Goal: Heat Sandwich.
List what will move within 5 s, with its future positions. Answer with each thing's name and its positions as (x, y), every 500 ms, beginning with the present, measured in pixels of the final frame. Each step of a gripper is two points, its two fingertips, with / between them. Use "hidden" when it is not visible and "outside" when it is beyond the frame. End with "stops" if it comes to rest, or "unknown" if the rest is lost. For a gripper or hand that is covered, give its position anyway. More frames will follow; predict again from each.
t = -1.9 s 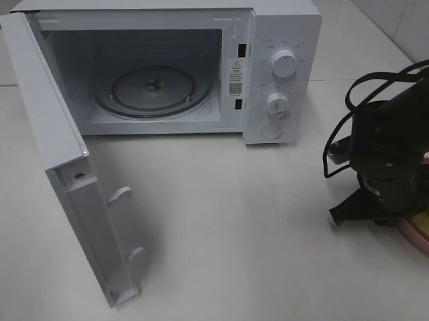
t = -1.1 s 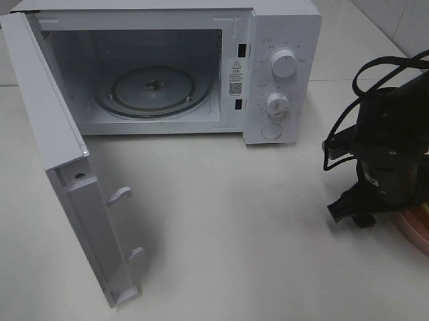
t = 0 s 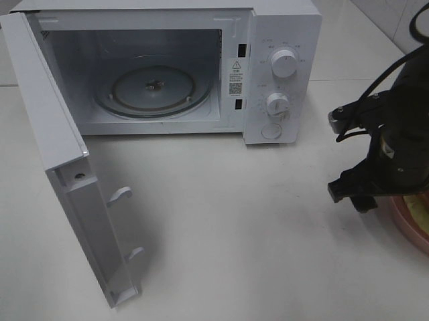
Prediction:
right gripper: (365, 209)/(422, 191) (401, 190)/(428, 173) (420, 179)/(428, 169) outside outside outside outside outside outside outside outside

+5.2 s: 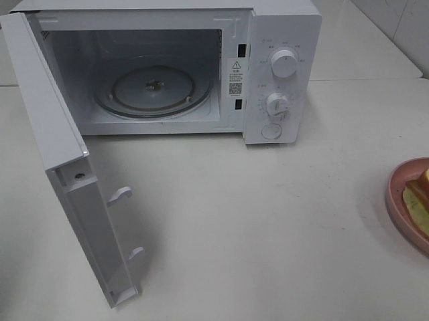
white microwave door: (66, 154) (66, 154) (66, 154) (66, 154) (105, 130) (131, 107) (133, 95) (136, 83) stops
left gripper: outside outside outside (21, 117)/(28, 162) (77, 116)/(80, 164) (132, 99)/(143, 140) (172, 87)/(192, 123) (211, 75)/(241, 105) (235, 82)/(263, 104) (233, 80)/(258, 97) (232, 78)/(252, 90)

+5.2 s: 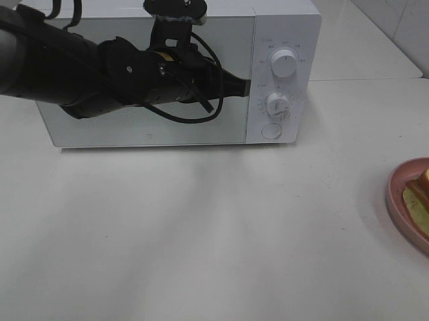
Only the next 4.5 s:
left gripper: (231, 77)/(249, 88) (241, 141)/(250, 149) (207, 183)/(205, 191) outside outside outside outside outside outside outside

